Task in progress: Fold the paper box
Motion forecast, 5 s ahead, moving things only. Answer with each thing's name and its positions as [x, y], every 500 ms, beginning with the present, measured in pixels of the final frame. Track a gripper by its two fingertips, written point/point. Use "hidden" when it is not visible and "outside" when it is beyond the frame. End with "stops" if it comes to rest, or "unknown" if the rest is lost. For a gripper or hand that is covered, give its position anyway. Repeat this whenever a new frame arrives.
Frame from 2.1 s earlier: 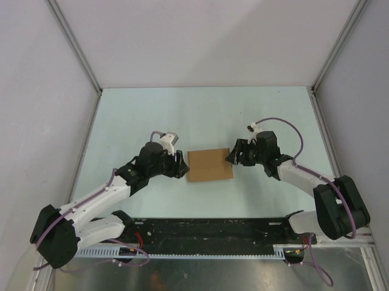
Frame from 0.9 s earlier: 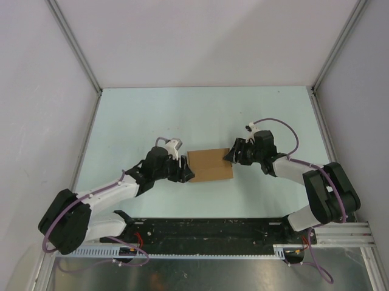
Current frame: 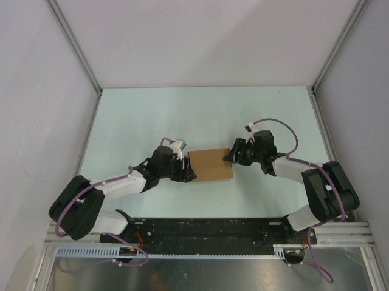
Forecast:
robot's left gripper: [187, 174]/[196, 176] [189, 173]/[197, 175] [191, 173]/[196, 175] [190, 173]/[199, 175] [190, 173]/[198, 175] [191, 176]/[198, 178] [191, 178]/[197, 179] [190, 177]/[196, 178] [188, 175]/[195, 177] [186, 170]/[195, 172] [202, 138]/[206, 139]
robot's right gripper: [224, 158]/[232, 159] [224, 158]/[232, 159] [224, 158]/[232, 159] [224, 159]/[232, 160] [224, 159]/[231, 160] [224, 159]/[231, 160] [224, 159]/[231, 160] [224, 159]/[232, 160] [224, 159]/[232, 160] [228, 154]/[237, 155] [236, 155]/[243, 155]

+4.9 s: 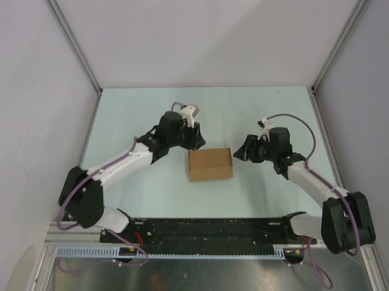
brown cardboard box: [210, 164] [210, 164] [210, 164] [210, 167] [209, 171] [209, 172] [209, 175] [209, 179] [213, 182] stops
robot's left gripper: [200, 140]/[205, 142] [215, 129]/[215, 129] [218, 139]/[218, 139] [218, 149]/[218, 149] [218, 154]/[218, 154] [218, 154]/[218, 154] [215, 157]/[215, 157] [212, 161]/[212, 161] [194, 162]/[194, 162] [193, 184]/[193, 184] [200, 190]/[200, 190]
robot's right gripper: [234, 154]/[242, 155] [240, 167]/[240, 167] [234, 170]/[234, 170] [230, 172]/[230, 172] [229, 173]/[229, 173] [228, 173]/[228, 173] [229, 173]/[229, 173] [228, 174]/[228, 174] [239, 170]/[240, 170] [235, 187]/[235, 187] [229, 198]/[229, 198]

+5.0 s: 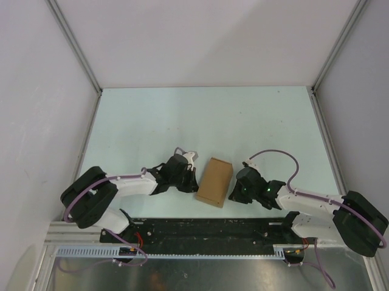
brown cardboard box: [215, 182] [217, 183] [219, 184] [221, 185] stops
robot's left gripper: [199, 189]/[199, 189] [204, 193]/[204, 193] [207, 193]/[207, 193] [206, 197]/[206, 197] [208, 204]/[208, 204] [201, 197]/[201, 197] [206, 173]/[206, 173] [210, 176]/[210, 176] [204, 176]/[206, 177] [169, 159]/[187, 161] [148, 159]/[167, 159]
robot's right gripper: [230, 198]/[230, 198] [226, 199]/[226, 199] [231, 199]/[231, 199] [237, 206]/[237, 206] [233, 206]/[233, 206] [245, 190]/[245, 190] [238, 173]/[238, 173] [233, 173]/[233, 173] [236, 173]/[236, 173] [257, 151]/[272, 156] [262, 156]/[279, 159]

